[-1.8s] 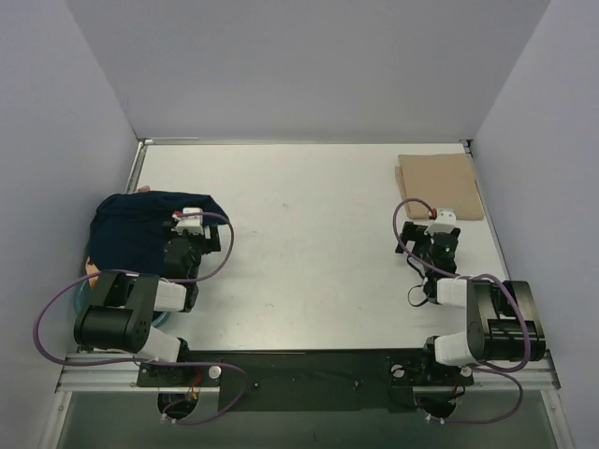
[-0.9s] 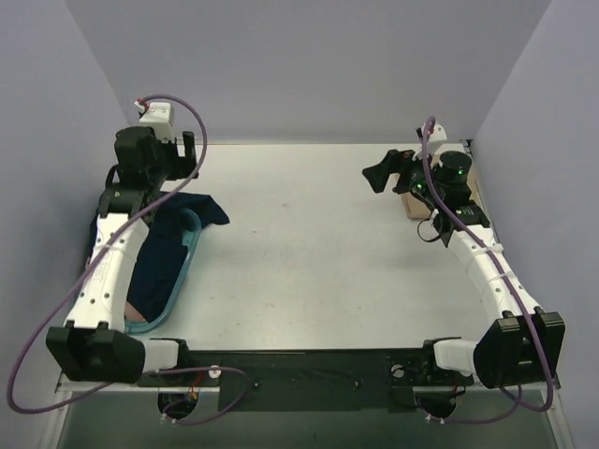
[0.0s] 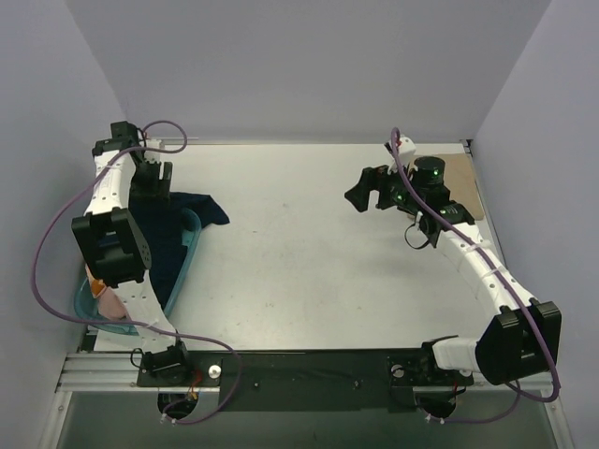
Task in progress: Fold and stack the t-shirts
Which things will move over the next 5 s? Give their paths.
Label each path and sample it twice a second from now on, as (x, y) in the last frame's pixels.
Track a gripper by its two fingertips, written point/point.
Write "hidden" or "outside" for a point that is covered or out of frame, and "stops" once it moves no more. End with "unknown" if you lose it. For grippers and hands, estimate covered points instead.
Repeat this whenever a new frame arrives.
navy t-shirt: (148, 241) (155, 232) (219, 208) (268, 222) (272, 245) (269, 246) (273, 245) (277, 242) (343, 209) (391, 225) (360, 238)
pink printed t-shirt: (126, 253) (129, 252) (138, 249) (143, 247) stops
robot's left gripper: (146, 203)/(168, 203) (156, 188)/(156, 188) (231, 89)/(231, 89) (336, 140)/(336, 140) (343, 182)/(357, 201) (249, 247)/(255, 262) (214, 297)/(221, 320) (220, 298)/(220, 298) (230, 171)/(230, 171) (188, 110)/(188, 110) (218, 139)/(218, 139)
robot's right gripper: (345, 194)/(373, 184) (340, 195)/(368, 186) (342, 171)/(370, 160) (361, 198)/(391, 189) (363, 264)/(393, 266) (339, 271)/(348, 270) (351, 228)/(354, 228) (363, 213)/(366, 213) (435, 154)/(439, 155) outside (487, 98)/(492, 98)

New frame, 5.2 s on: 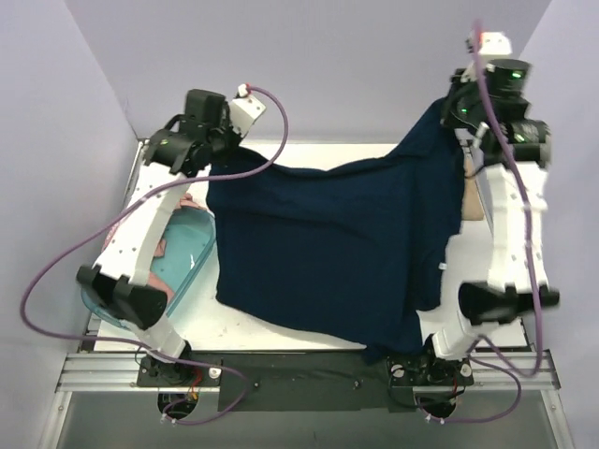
navy t-shirt: (337, 239) (314, 235) (311, 223) (311, 229) (311, 229) (309, 229) (307, 229) (306, 222) (308, 195) (309, 167) (309, 142)
teal plastic basket: (150, 268) (150, 268) (150, 268) (150, 268) (140, 265) (135, 261) (133, 259) stops
pink printed t-shirt: (143, 247) (143, 247) (143, 247) (143, 247) (131, 245) (125, 244) (122, 243) stops
robot's left gripper: (224, 150)/(224, 150) (226, 164)/(226, 164) (215, 151)/(217, 152) (236, 166)/(237, 167) (212, 235)/(212, 235) (195, 214)/(198, 216) (214, 260)/(220, 281) (207, 253)/(207, 269) (198, 179)/(198, 179) (135, 97)/(135, 97) (168, 85)/(168, 85)
robot's right gripper: (439, 106)/(443, 106) (386, 141)/(388, 142) (370, 127)/(373, 127) (357, 145)/(387, 151) (362, 239)/(394, 245) (373, 292)/(399, 302) (375, 318)/(378, 319) (390, 289)/(392, 290) (423, 217)/(426, 218) (476, 157)/(480, 158) (436, 70)/(438, 72)

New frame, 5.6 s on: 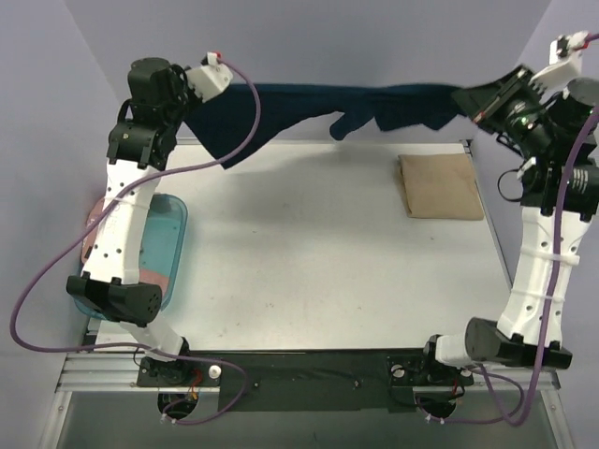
navy t-shirt: (309, 110) (307, 212) (307, 232) (307, 232) (316, 245) (312, 238) (309, 230) stops
robot's left gripper: (175, 88)/(175, 88) (212, 245)/(215, 252) (206, 287)/(209, 307) (200, 302)/(200, 302) (197, 283)/(197, 283) (200, 239)/(200, 239) (203, 232)/(203, 232) (196, 217)/(204, 228) (206, 247)/(211, 271) (207, 254)/(207, 254) (196, 236)/(196, 236)
robot's right gripper: (455, 92)/(457, 93) (393, 268)/(395, 269) (394, 287)/(397, 288) (400, 287)/(402, 288) (408, 309)/(410, 311) (393, 256)/(396, 258) (392, 238)/(395, 239) (391, 232)/(409, 240) (390, 284)/(410, 294) (408, 285)/(413, 288) (428, 275)/(435, 279)

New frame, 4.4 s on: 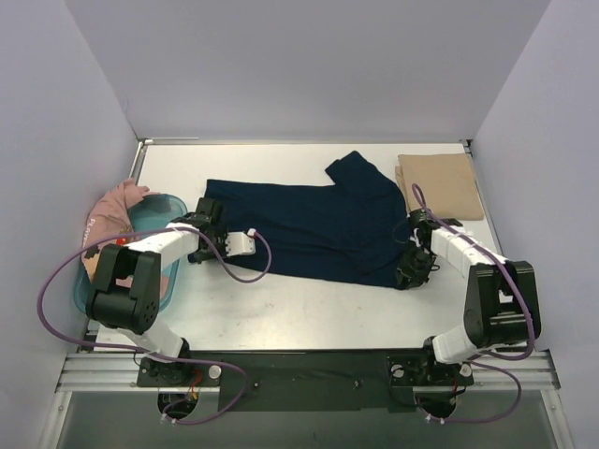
navy t-shirt: (309, 229) (306, 227) (304, 230) (301, 236) (301, 237) (302, 235) (303, 238) (302, 248) (300, 261) (298, 268) (298, 268)
robot's left gripper: (207, 253)/(208, 255) (197, 240)/(197, 240) (194, 247)/(194, 247) (196, 270)/(196, 270) (197, 279)/(197, 279) (194, 240)/(194, 240) (189, 210)/(189, 210) (188, 286)/(188, 286) (187, 296)/(187, 296) (182, 290)/(184, 309) (200, 214)/(210, 231)
robot's right gripper: (401, 284)/(407, 287) (429, 277)/(434, 280) (396, 289)/(414, 300) (410, 293)/(412, 295) (409, 277)/(420, 289) (417, 266)/(419, 268) (430, 256)/(432, 258) (414, 304)/(418, 306) (409, 315)/(414, 316) (401, 315)/(436, 318) (375, 177)/(402, 179)

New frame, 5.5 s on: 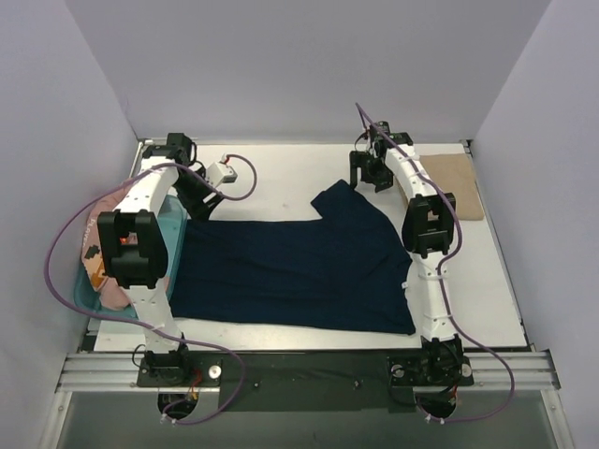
navy t-shirt: (298, 268) (298, 268) (309, 265) (311, 265) (311, 265) (306, 262) (299, 281) (299, 278) (298, 261) (298, 278) (298, 280)
robot's left gripper: (198, 206)/(207, 222) (201, 211)/(209, 228) (213, 204)/(219, 221) (222, 182)/(228, 199) (222, 198)/(225, 211) (221, 199)/(221, 199) (205, 240)/(205, 240) (208, 219)/(208, 219) (219, 179)/(219, 179) (217, 213)/(217, 213) (212, 223)/(212, 223)
robot's right gripper: (351, 190)/(374, 191) (353, 200)/(355, 200) (388, 192)/(390, 192) (387, 202)/(389, 202) (385, 204)/(388, 204) (391, 214)/(394, 214) (388, 293)/(391, 294) (391, 285)/(394, 286) (393, 268)/(396, 269) (380, 311)/(383, 312) (378, 310)/(381, 311)

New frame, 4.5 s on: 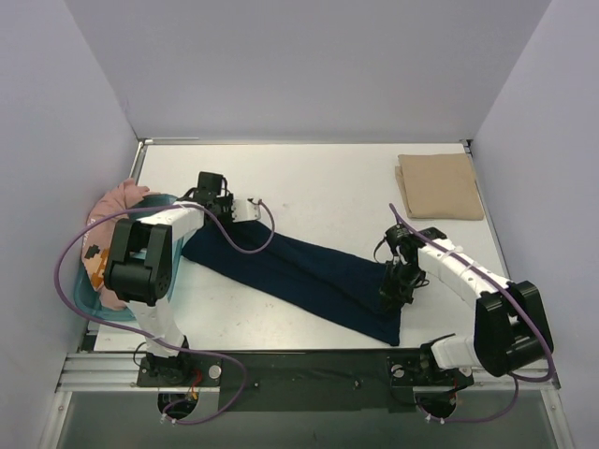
navy t-shirt: (298, 278) (298, 280) (298, 281) (298, 282) (300, 282) (302, 282) (302, 283) (302, 283) (302, 278) (301, 266) (302, 273)
robot's left gripper: (217, 213)/(217, 213) (212, 223)/(212, 223) (207, 220)/(207, 220) (202, 220)/(199, 242) (221, 219)/(222, 227) (212, 230)/(213, 250) (202, 242)/(202, 261) (198, 242)/(198, 248) (198, 232)/(198, 232) (214, 189)/(214, 189) (218, 194)/(218, 194)
robot's right gripper: (380, 311)/(383, 312) (378, 310)/(381, 311) (382, 307)/(385, 309) (382, 311)/(386, 312) (384, 294)/(401, 300) (379, 288)/(402, 294) (358, 283)/(380, 283) (363, 285)/(367, 284) (369, 283)/(372, 282) (383, 256)/(386, 256) (368, 266)/(371, 265)

